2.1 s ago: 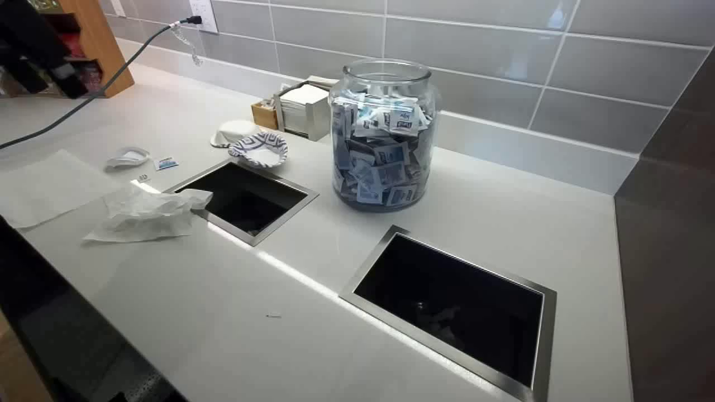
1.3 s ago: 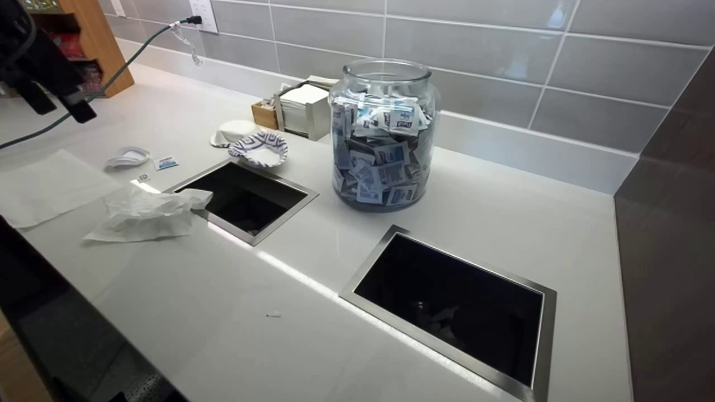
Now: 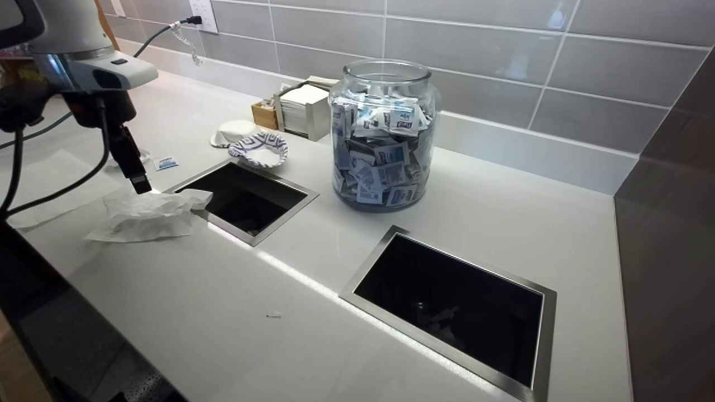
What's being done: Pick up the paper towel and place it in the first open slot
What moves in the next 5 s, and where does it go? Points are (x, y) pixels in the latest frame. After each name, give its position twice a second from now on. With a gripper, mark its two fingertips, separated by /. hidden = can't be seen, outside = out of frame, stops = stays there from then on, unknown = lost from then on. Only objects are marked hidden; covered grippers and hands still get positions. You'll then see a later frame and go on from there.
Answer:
gripper: (146, 191)/(136, 171) (155, 210)/(133, 198) (173, 199)/(143, 193) (171, 210)/(139, 204) (170, 219)/(140, 213) (168, 218)/(156, 216) (170, 214)/(167, 213) (174, 209)/(158, 205) (162, 203)/(139, 192) (163, 202)/(149, 185) (175, 215)/(166, 195)

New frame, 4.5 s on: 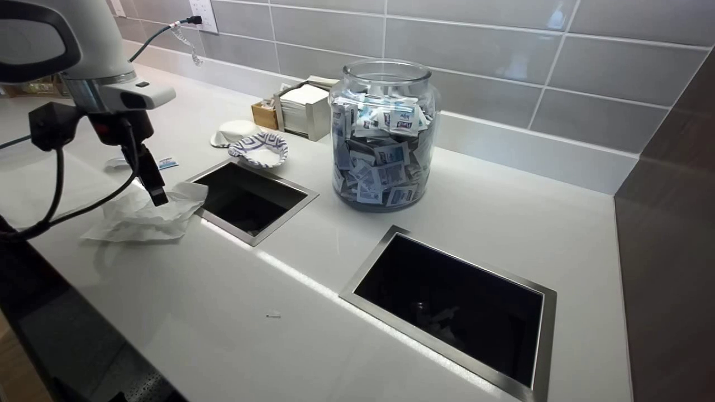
crumpled white paper towel: (146, 214) (148, 216) (147, 217) (147, 215) (145, 212) (141, 209) (133, 220) stops
gripper: (163, 203)/(150, 186) (176, 216)/(167, 195) (186, 233)/(177, 211) (186, 234)/(180, 218) (184, 224)/(183, 221) (172, 215)/(169, 210) (161, 211)/(152, 199) (152, 206)/(131, 194) (153, 206)/(125, 198) (147, 220)/(118, 211) (141, 224)/(127, 219)

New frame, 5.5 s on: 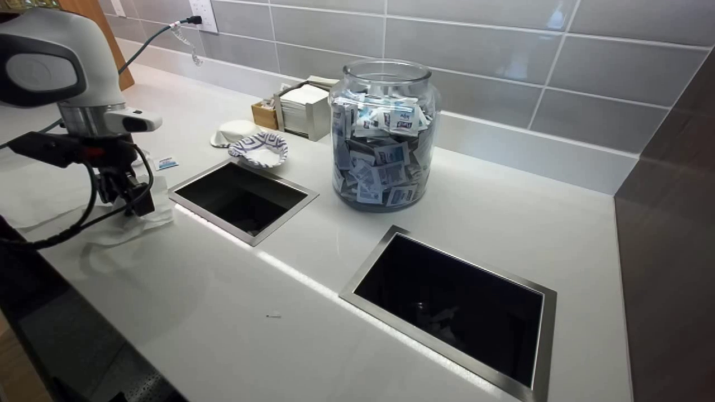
crumpled white paper towel: (127, 213) (130, 212) (124, 222) (125, 226) (124, 227) (122, 229) (122, 227) (127, 218) (129, 212) (127, 217) (124, 221)
gripper: (135, 222)/(134, 222) (136, 210)/(132, 208) (130, 199)/(115, 190) (135, 199)/(128, 182) (150, 215)/(148, 195) (163, 232)/(154, 212) (161, 238)/(157, 229) (158, 235)/(158, 235) (162, 214)/(162, 213) (151, 202)/(144, 190) (141, 201)/(127, 184)

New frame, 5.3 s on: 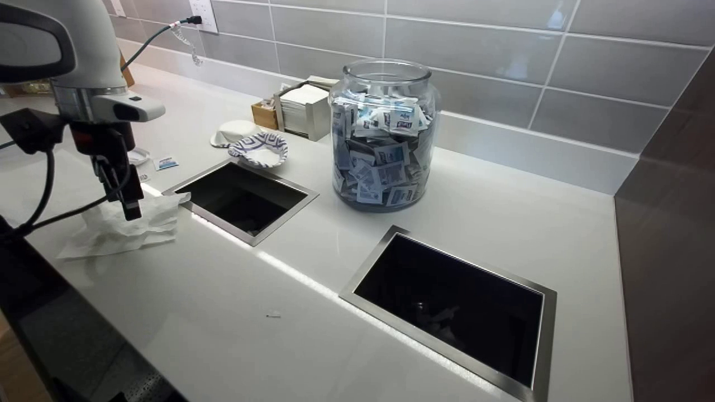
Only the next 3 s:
crumpled white paper towel: (123, 224) (125, 224) (125, 218) (163, 183) (195, 156) (211, 153) (243, 209)
gripper: (135, 218)/(117, 201) (133, 236)/(118, 223) (131, 230)/(127, 227) (159, 197)/(158, 197) (193, 165)/(193, 164) (211, 162)/(204, 159) (217, 160)/(198, 152)

